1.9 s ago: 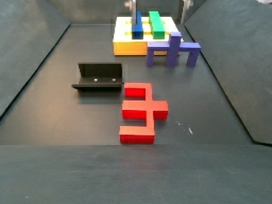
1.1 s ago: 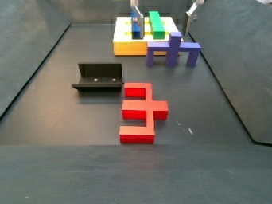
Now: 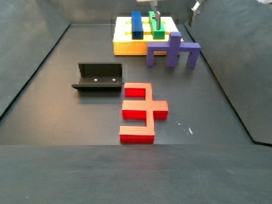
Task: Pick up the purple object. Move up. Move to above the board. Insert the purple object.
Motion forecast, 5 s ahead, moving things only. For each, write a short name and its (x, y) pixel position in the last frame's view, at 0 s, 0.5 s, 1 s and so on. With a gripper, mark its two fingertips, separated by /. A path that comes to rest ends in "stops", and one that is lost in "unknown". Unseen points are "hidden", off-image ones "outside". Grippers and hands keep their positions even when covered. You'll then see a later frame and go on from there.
purple three-legged block: (173, 49) (173, 49) (173, 49) (173, 49) (178, 49) (181, 48) (182, 50) (184, 49) (191, 21) hidden hidden
gripper: (158, 27)/(188, 25) (160, 32)/(189, 31) (166, 40)/(194, 38) (168, 43)/(195, 41) (175, 41)/(187, 40) (174, 41)/(187, 40) (175, 43)/(187, 42) (178, 43)/(190, 42) (181, 20)/(194, 20) outside outside

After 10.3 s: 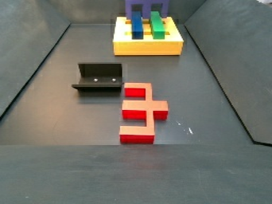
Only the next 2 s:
purple three-legged block: (147, 6) (146, 8) (145, 10) (145, 11) (145, 13)
gripper: outside (141, 0)/outside (140, 1)/(149, 0) (140, 2)/(150, 1) (139, 6)/(149, 6)

